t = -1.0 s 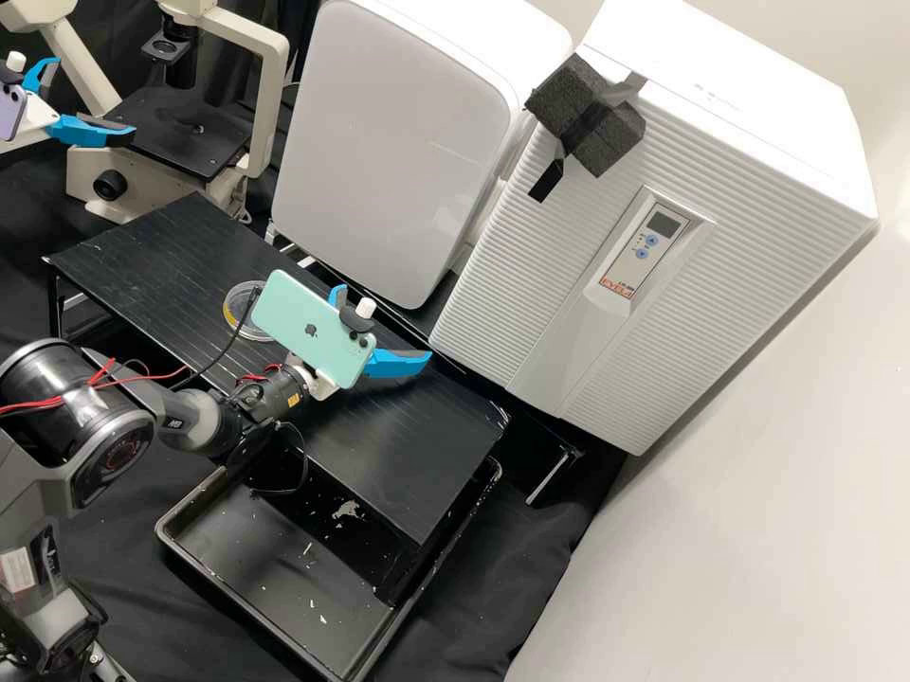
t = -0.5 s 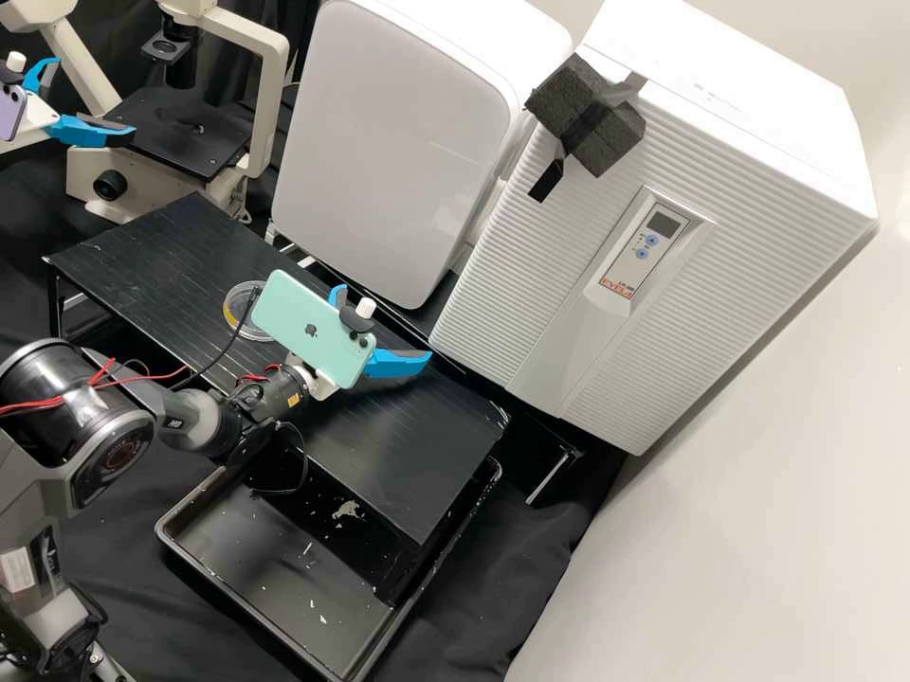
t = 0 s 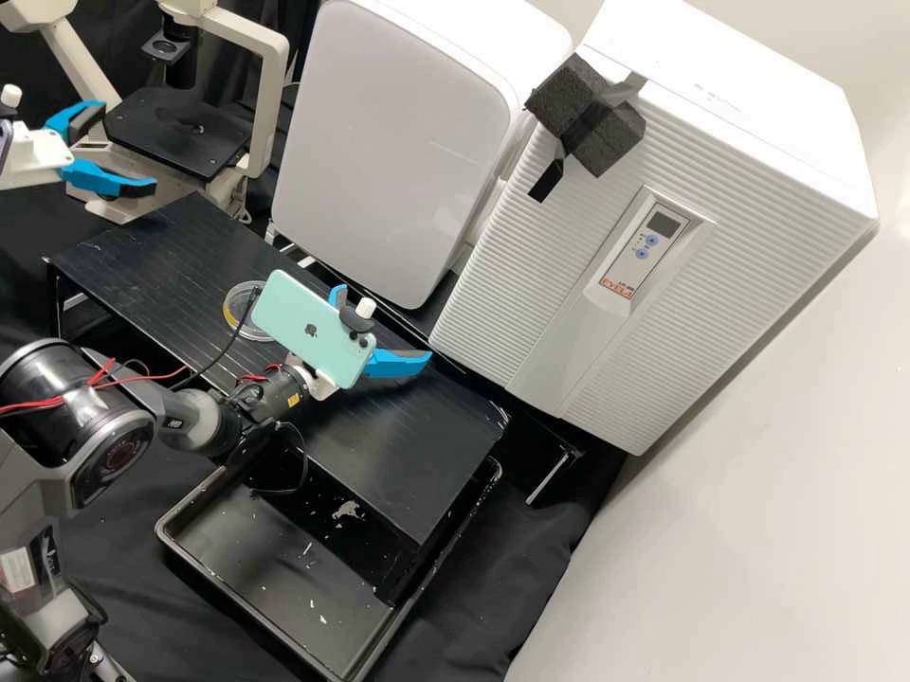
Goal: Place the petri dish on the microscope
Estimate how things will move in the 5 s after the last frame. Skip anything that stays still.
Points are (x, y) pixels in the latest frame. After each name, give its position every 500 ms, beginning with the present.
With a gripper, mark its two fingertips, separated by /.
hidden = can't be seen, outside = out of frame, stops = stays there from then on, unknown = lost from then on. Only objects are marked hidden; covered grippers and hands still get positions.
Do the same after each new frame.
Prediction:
clear petri dish: (255, 311) (255, 311) (255, 311) (255, 311) (255, 311) (255, 311) (255, 311) (255, 311) (255, 311) (254, 312) (234, 294)
left gripper: (104, 104)/(155, 185) (151, 158)/(180, 242) (198, 213)/(205, 299) (245, 267)/(230, 357) (259, 268)/(249, 354) (263, 267)/(255, 354) (263, 267)/(256, 354) (264, 270)/(257, 351) (269, 278)/(265, 344) (267, 282)/(264, 342) (241, 260)/(241, 321)

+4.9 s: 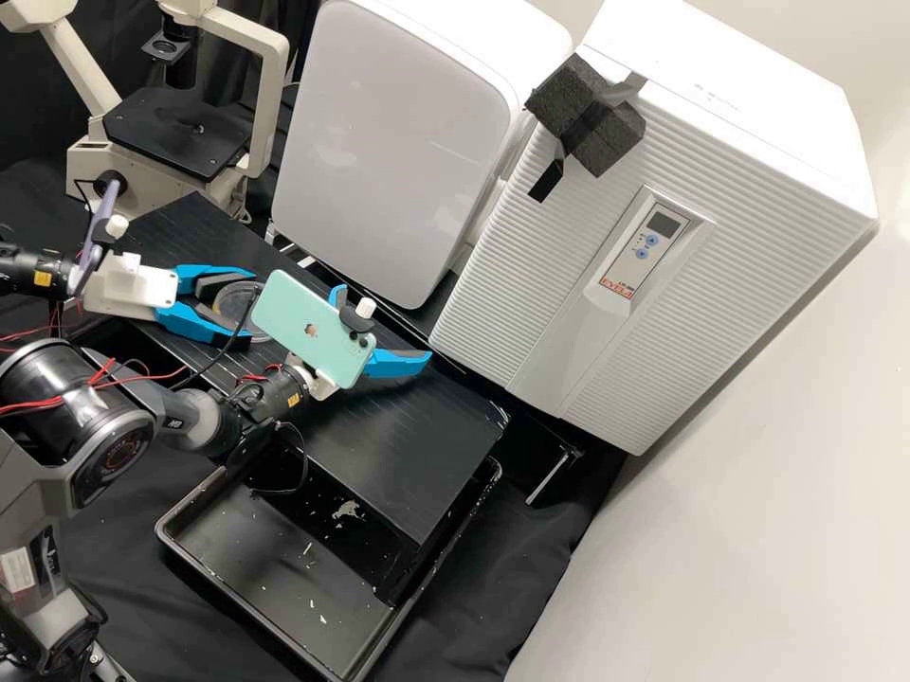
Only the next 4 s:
clear petri dish: (246, 310) (186, 230) (151, 169) (142, 130) (164, 123) (168, 114) stops
left gripper: (256, 276)/(252, 338) (183, 197)/(197, 254) (136, 139)/(168, 187) (119, 103)/(165, 143) (144, 96)/(189, 139) (142, 91)/(190, 135) (121, 101)/(175, 155) (100, 111)/(159, 175) (87, 116)/(149, 188)

